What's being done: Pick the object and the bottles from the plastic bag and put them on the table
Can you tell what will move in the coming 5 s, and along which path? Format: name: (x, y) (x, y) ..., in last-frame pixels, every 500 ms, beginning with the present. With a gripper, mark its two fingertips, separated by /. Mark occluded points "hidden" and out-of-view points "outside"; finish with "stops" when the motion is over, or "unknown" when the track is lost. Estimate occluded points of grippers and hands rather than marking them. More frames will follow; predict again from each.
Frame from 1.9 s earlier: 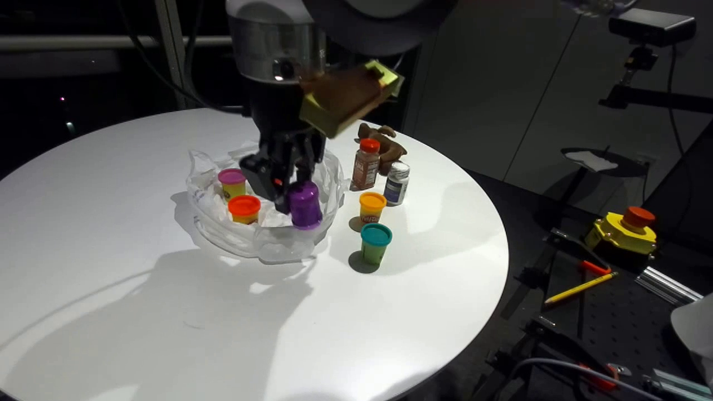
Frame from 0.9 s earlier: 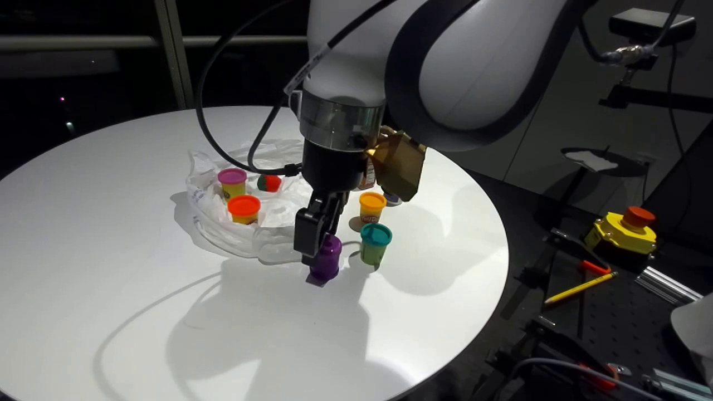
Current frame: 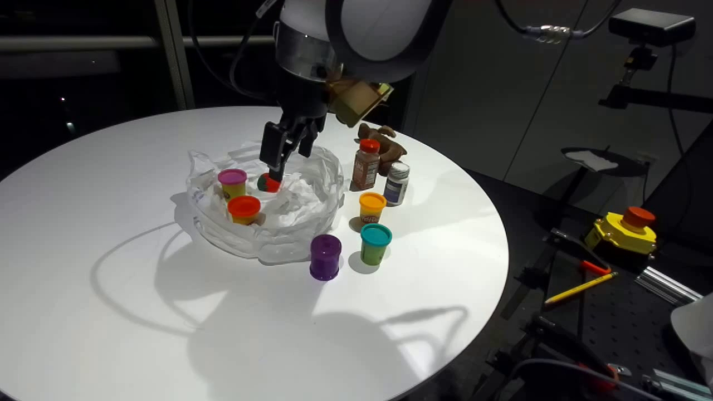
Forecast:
red and green toy strawberry: (269, 183) (269, 183) (269, 183) (270, 182) (268, 180) (256, 162) (252, 187) (262, 246) (295, 275) stops
gripper: (302, 155)/(276, 178) (290, 155)/(264, 176) (288, 165)/(261, 184) (282, 174)/(260, 189) (276, 176)/(261, 185) (261, 158)/(245, 168) (257, 172)/(238, 186) (266, 238)/(248, 263) (297, 264)/(289, 287) (280, 224)/(262, 263) (263, 175)/(234, 204)

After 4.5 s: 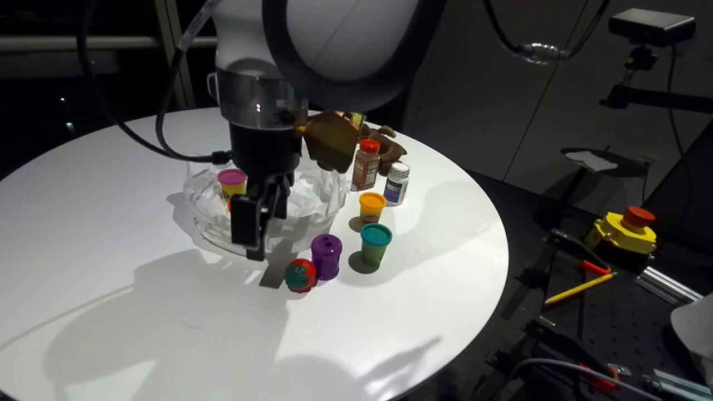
yellow Play-Doh tub with red-orange lid: (244, 213) (246, 212) (249, 210) (250, 208) (242, 190) (242, 200) (251, 242) (255, 265) stops
gripper: (278, 219)/(259, 258) (263, 174)/(234, 203) (262, 183)/(232, 209) (256, 194)/(234, 211) (251, 188)/(232, 200) (235, 157)/(214, 172) (256, 219)/(236, 242) (250, 250)/(232, 274) (239, 202)/(203, 239) (246, 140)/(210, 164) (264, 152)/(232, 172)

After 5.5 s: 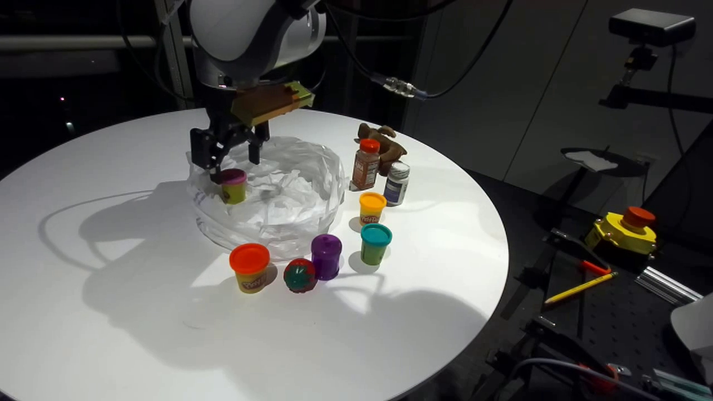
yellow Play-Doh tub with magenta lid: (233, 185) (232, 182) (227, 158) (248, 111) (291, 86) (374, 107) (448, 195) (448, 241) (448, 243) (441, 253) (443, 256)
gripper: (254, 162)/(220, 180) (248, 179)/(228, 191) (235, 160)/(217, 170) (254, 101)/(236, 112) (301, 80)/(283, 90) (383, 99)/(368, 110) (451, 191)/(442, 208) (450, 239)/(442, 258) (453, 238)/(443, 257) (447, 231)/(426, 263) (438, 237)/(406, 272)

